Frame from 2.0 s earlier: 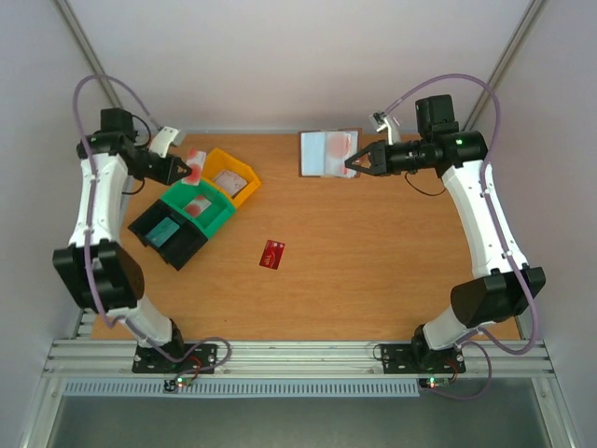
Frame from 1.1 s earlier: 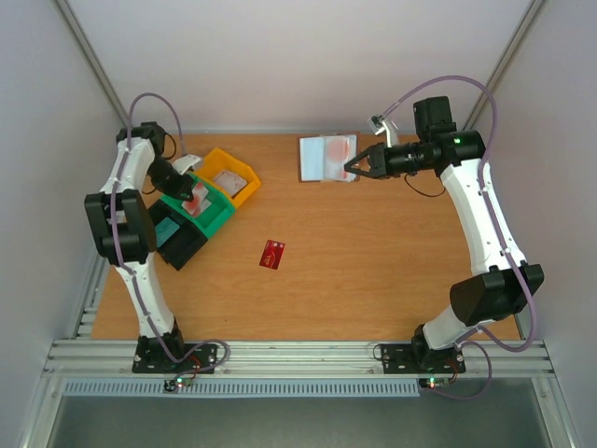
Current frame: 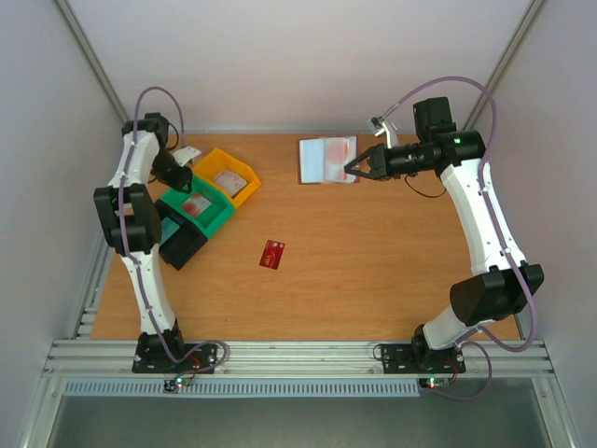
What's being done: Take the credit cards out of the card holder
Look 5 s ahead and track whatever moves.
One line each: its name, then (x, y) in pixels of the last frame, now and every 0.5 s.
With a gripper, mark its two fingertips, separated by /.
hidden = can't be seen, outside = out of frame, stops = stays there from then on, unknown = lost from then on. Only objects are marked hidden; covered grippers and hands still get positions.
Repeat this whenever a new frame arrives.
card holder with clear sleeves: (328, 160) (318, 159) (316, 164) (314, 169) (314, 172) (312, 172) (315, 175) (328, 169) (330, 164) (320, 160) (311, 163)
white card with red circles: (340, 160) (329, 159) (329, 164) (329, 169) (328, 173) (328, 173) (332, 175) (342, 169) (342, 164) (332, 161) (324, 165)
robot's left gripper: (182, 187)/(190, 191) (246, 144)/(261, 166) (289, 163)/(297, 178) (308, 175)/(308, 175) (311, 175)/(311, 176) (309, 159)/(316, 183) (309, 153)/(320, 172) (286, 151)/(303, 169) (302, 163)/(314, 181) (322, 177)/(327, 187) (288, 155)/(302, 176)
robot's right gripper: (347, 170)/(348, 169) (339, 171)/(340, 169) (331, 182)/(332, 180) (332, 177)/(334, 171) (318, 174)/(321, 167) (315, 171)/(317, 169) (316, 176)/(317, 174) (328, 175)/(330, 173) (341, 165)/(344, 163) (323, 161)/(325, 159) (315, 164)/(317, 162)

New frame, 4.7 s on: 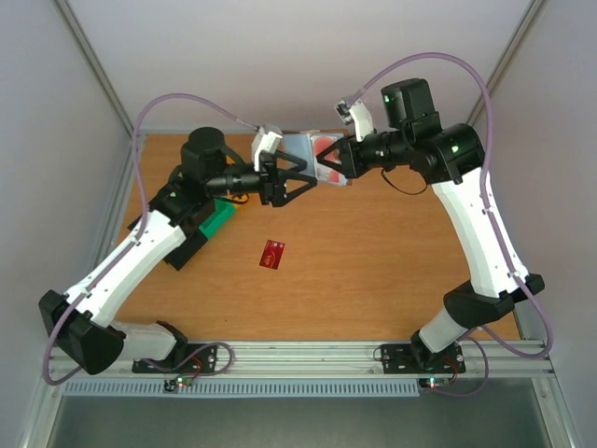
card holder with clear sleeves: (315, 158) (307, 168) (307, 167) (307, 167) (313, 165) (328, 164) (319, 165) (316, 165) (317, 170) stops
white card with red circles: (327, 160) (321, 170) (322, 170) (321, 170) (327, 167) (340, 165) (330, 167) (327, 167) (327, 173) stops
robot's left gripper: (305, 164)/(315, 181) (298, 168)/(306, 194) (301, 185)/(301, 187) (301, 185)/(301, 186) (268, 149)/(283, 161) (315, 157)/(320, 170) (317, 165)/(322, 171) (317, 170)/(317, 170) (314, 173)/(314, 174) (311, 167)/(312, 171) (317, 170)/(317, 170)
robot's right gripper: (320, 159)/(321, 156) (312, 170)/(313, 167) (313, 176)/(316, 162) (333, 168)/(333, 166) (336, 164)/(337, 162) (347, 164)/(349, 162) (338, 167)/(339, 164) (335, 168)/(338, 161) (333, 171)/(333, 169) stops

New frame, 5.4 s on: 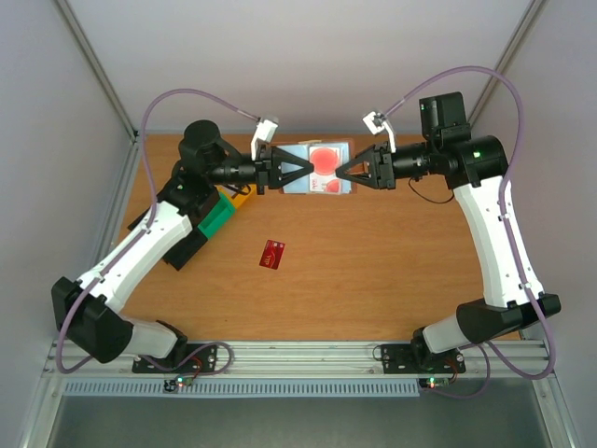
card holder with clear sleeves: (316, 168) (315, 170) (328, 165) (331, 164) (332, 164) (332, 164) (332, 166) (333, 168) (328, 169) (321, 171) (320, 172)
white card with red circles: (325, 170) (323, 173) (304, 166) (240, 182) (195, 195) (197, 202) (196, 205) (194, 205) (193, 203) (193, 203) hidden
robot's left gripper: (311, 166)/(311, 166) (308, 169)/(308, 169) (290, 164)/(290, 164) (226, 170)/(226, 170) (192, 188)/(192, 188) (194, 200)/(194, 200) (195, 203)/(195, 203) (180, 171)/(202, 187) (217, 130)/(233, 159) (295, 160)/(304, 175) (317, 167)/(317, 168)
robot's right gripper: (338, 174)/(339, 169) (339, 175)/(340, 173) (349, 171)/(350, 169) (354, 167)/(355, 164) (353, 169)/(354, 166) (353, 169)/(354, 167) (353, 170)/(354, 168) (354, 174)/(355, 172) (352, 173)/(353, 171) (340, 179)/(341, 177) (341, 176)/(343, 172)

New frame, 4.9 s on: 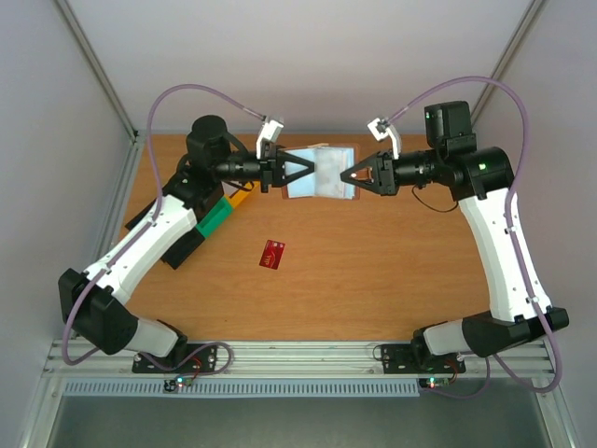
robot's left gripper: (316, 167)/(316, 167) (321, 170)/(321, 170) (319, 169)/(319, 170) (319, 166)/(319, 167) (298, 162)/(310, 172) (324, 181)/(328, 188) (319, 179)/(322, 184) (318, 177)/(320, 180) (316, 175)/(316, 175) (311, 173)/(312, 176) (308, 174)/(308, 174)
robot's right gripper: (342, 177)/(343, 174) (343, 175)/(350, 156) (356, 172)/(360, 163) (344, 174)/(344, 172) (385, 172)/(388, 171) (344, 170)/(346, 169) (338, 177)/(339, 175) (338, 179)/(338, 177) (338, 184)/(341, 170) (341, 176)/(341, 173) (343, 174)/(344, 172)

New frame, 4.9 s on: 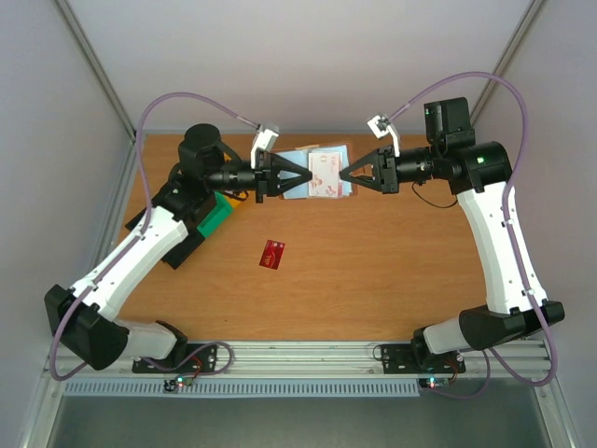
card holder with clear sleeves: (316, 172) (329, 164) stops
white card with floral pattern: (324, 175) (303, 167) (255, 158) (237, 142) (232, 168) (230, 174) (231, 178) (232, 182) stops
robot's left gripper: (310, 174)/(310, 174) (291, 170)/(291, 170) (246, 162)/(246, 162) (231, 142)/(231, 142) (228, 167)/(228, 167) (227, 175)/(227, 175) (227, 178)/(227, 178) (230, 185)/(230, 186) (221, 159)/(233, 168) (250, 121)/(268, 137) (300, 158)/(309, 172)
robot's right gripper: (342, 175)/(343, 173) (355, 169)/(356, 167) (357, 169)/(357, 167) (356, 169)/(357, 167) (356, 170)/(357, 168) (356, 171)/(357, 169) stops

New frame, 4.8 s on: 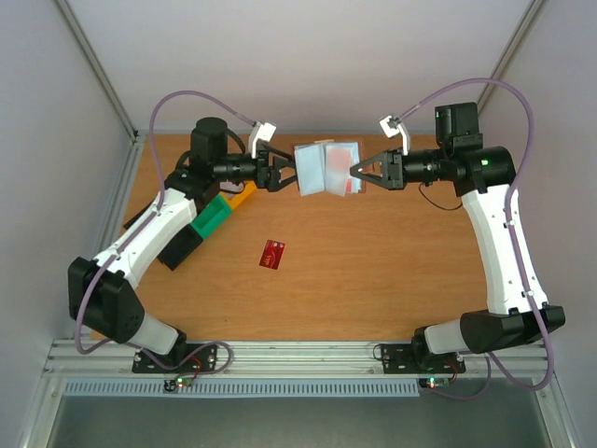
card holder with clear sleeves: (328, 168) (328, 169) (328, 170) (331, 172) (337, 172) (334, 169) (327, 172) (338, 176) (346, 176) (335, 176) (324, 176)
robot's left gripper: (294, 159)/(306, 171) (281, 160)/(291, 173) (306, 173)/(316, 186) (326, 184)/(326, 185) (331, 185)/(332, 186) (330, 165)/(338, 180) (318, 171)/(319, 171) (291, 162)/(304, 167) (301, 164)/(311, 171) (323, 167)/(327, 172) (325, 176)/(325, 177)
robot's right gripper: (352, 172)/(352, 170) (353, 174)/(354, 172) (350, 175)/(351, 173) (352, 176)/(353, 173) (343, 173)/(347, 168) (336, 173)/(337, 172) (342, 174)/(345, 170) (351, 174)/(352, 173) (368, 178)/(369, 177) (345, 175)/(346, 173) (343, 176)/(344, 174)

